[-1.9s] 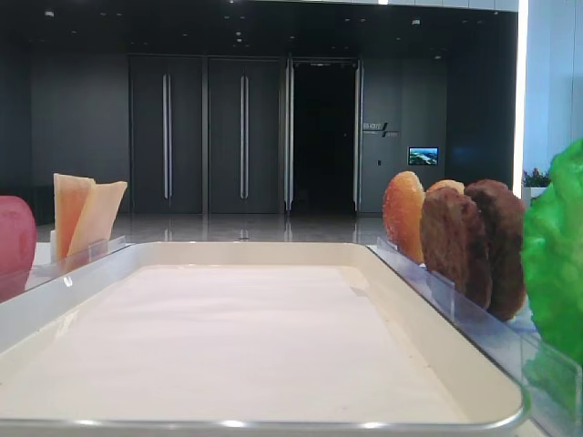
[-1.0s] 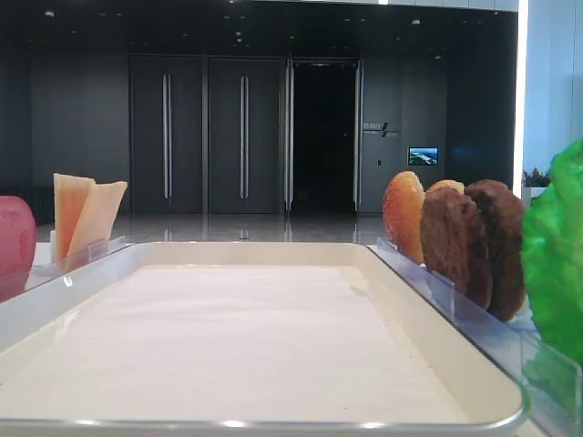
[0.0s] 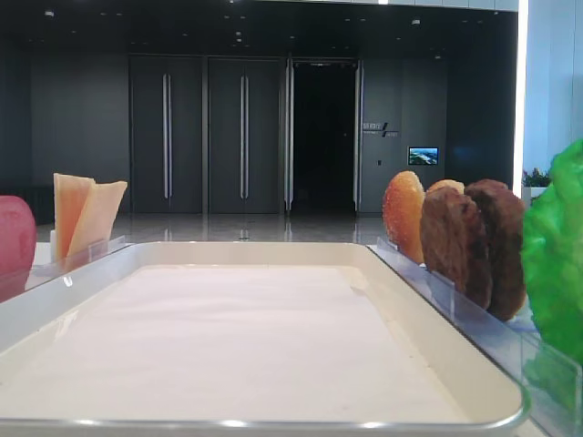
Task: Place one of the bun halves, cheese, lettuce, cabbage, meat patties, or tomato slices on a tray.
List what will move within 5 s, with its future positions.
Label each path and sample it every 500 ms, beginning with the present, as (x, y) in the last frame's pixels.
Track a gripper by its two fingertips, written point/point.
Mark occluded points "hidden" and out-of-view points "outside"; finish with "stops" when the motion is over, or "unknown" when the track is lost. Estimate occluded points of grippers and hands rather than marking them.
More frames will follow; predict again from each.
flat toasted bun half: hidden hidden hidden hidden hidden hidden hidden hidden hidden (71, 68) (172, 139)
robot's left gripper: outside outside outside outside outside outside outside outside outside (81, 54)/(108, 38) (195, 128)/(216, 106)

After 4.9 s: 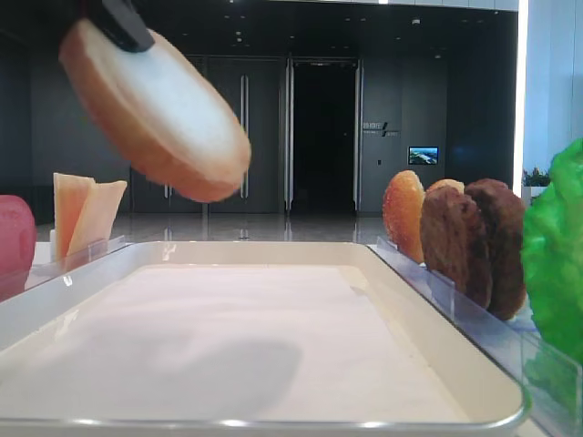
flat toasted bun half: (156, 110) (224, 232) (230, 302) (217, 327) (204, 352) (197, 366) stops
robot's left gripper: (165, 109)/(187, 87) (245, 219)/(264, 199) (244, 303)/(265, 285) (196, 354)/(254, 312) (82, 302)/(173, 254) outside outside outside outside outside outside

